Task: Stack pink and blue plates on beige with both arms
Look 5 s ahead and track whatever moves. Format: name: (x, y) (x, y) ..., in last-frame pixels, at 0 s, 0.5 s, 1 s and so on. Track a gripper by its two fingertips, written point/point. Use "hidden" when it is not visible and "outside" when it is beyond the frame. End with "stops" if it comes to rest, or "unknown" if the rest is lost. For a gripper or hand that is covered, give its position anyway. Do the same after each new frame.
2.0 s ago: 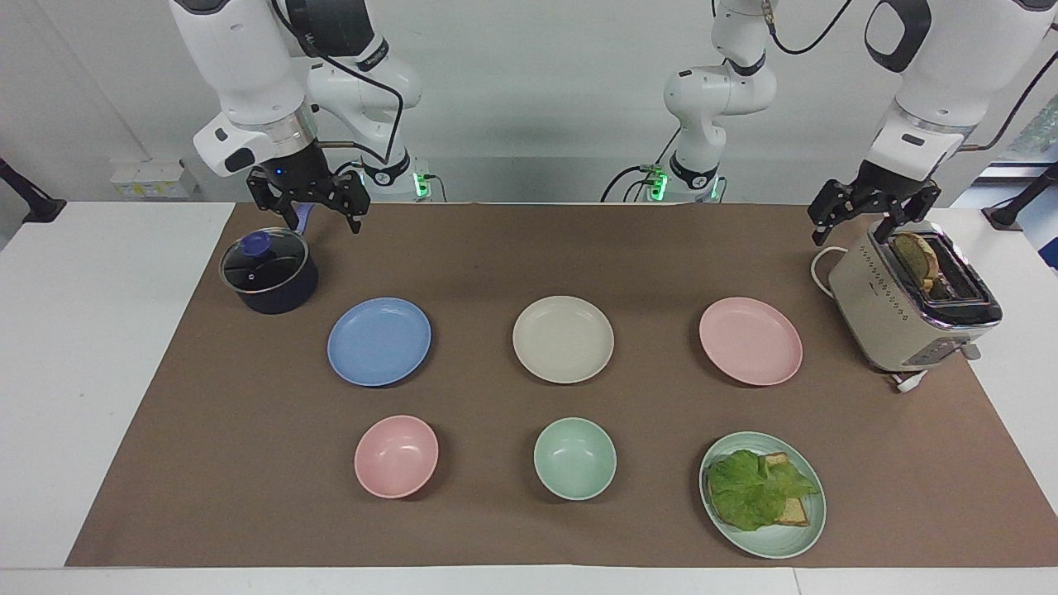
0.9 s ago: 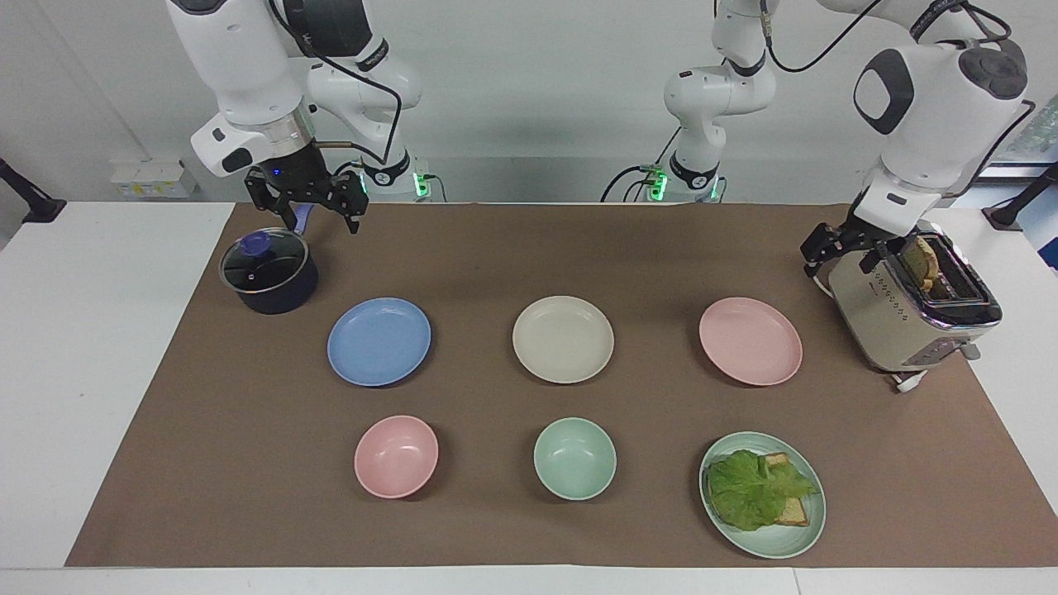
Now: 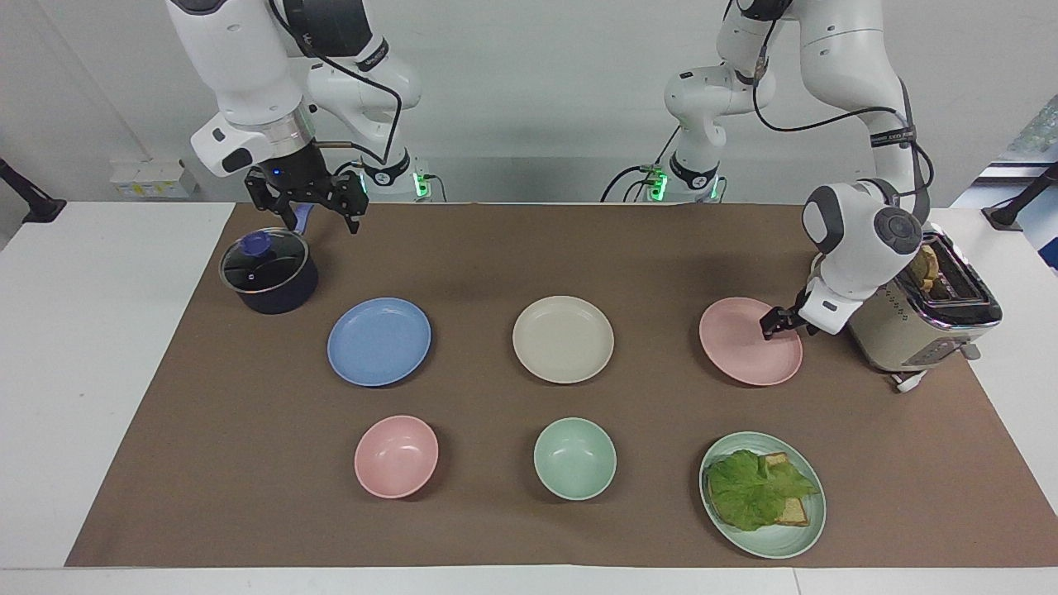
pink plate: (751, 340) (747, 340) (746, 342) (741, 337) (709, 338) (654, 334) (605, 329) (573, 332) (564, 336) stops
robot's left gripper: (770, 337)/(811, 332) (779, 337)/(794, 335) (787, 334)/(792, 334) (791, 326)/(793, 325) (763, 324)/(765, 324) (698, 318)/(700, 318) (648, 318)/(650, 318) (612, 324)/(617, 323) (608, 330)/(647, 326) (690, 347)/(734, 342) (767, 319)/(816, 315)
robot's right gripper: (295, 225)/(353, 228) (295, 225)/(353, 228) (293, 225)/(350, 229) (293, 225)/(350, 229) (291, 226)/(348, 229) (287, 226)/(344, 230) (287, 226)/(344, 230) (287, 226)/(344, 230) (287, 226)/(344, 230) (279, 233)/(336, 236) (285, 279)/(338, 279)

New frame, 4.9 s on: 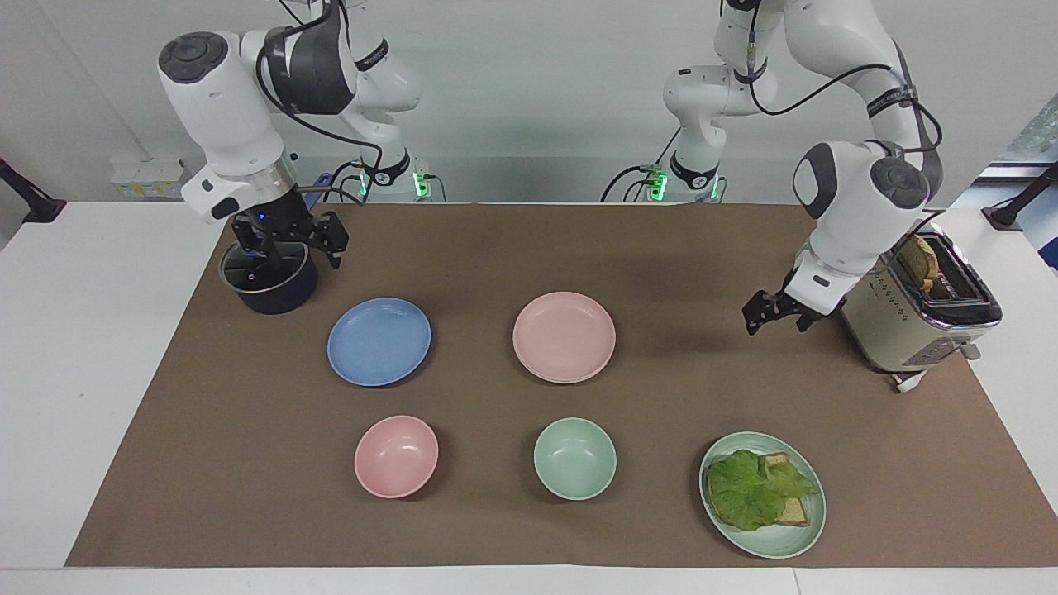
blue plate: (379, 340) (379, 340) (379, 340) (379, 340) (379, 340) (394, 338) (468, 326) (537, 323) (557, 328) stops
robot's left gripper: (753, 332)/(800, 329) (788, 282)/(843, 278) (803, 261)/(861, 258) stops
robot's right gripper: (280, 263)/(335, 264) (307, 318)/(355, 318) (303, 347)/(347, 346) (312, 349)/(350, 348) (326, 351)/(338, 350) (334, 337)/(336, 337) (415, 328)/(417, 327) (495, 320)/(498, 320) (511, 329)/(513, 329) (505, 330)/(520, 328) (487, 328)/(532, 322)

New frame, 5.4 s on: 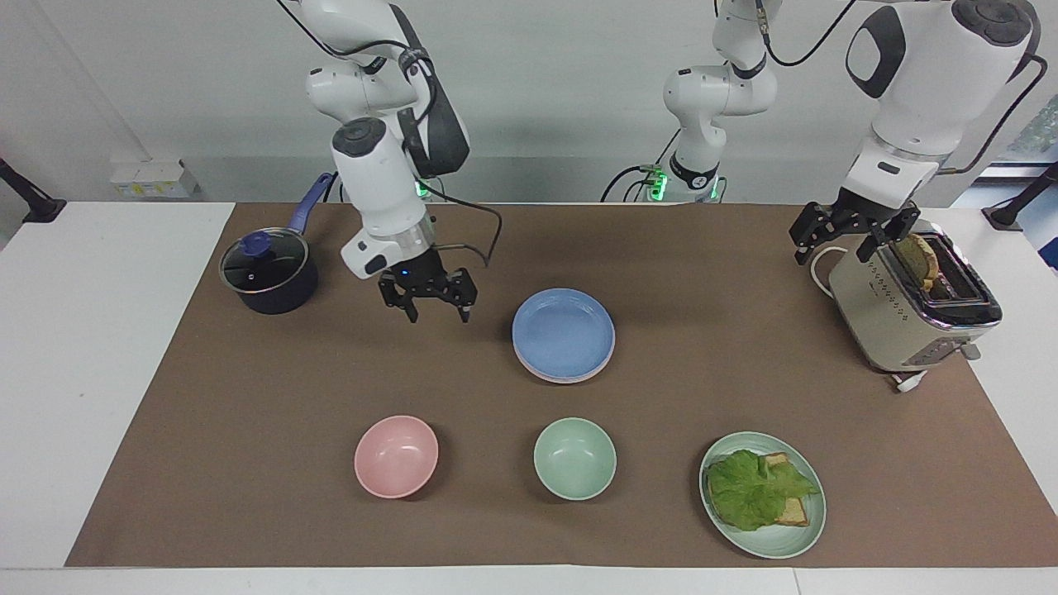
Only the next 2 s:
robot's right gripper: (415, 319)/(463, 318) (334, 276)/(384, 282) (284, 221)/(341, 228) stops

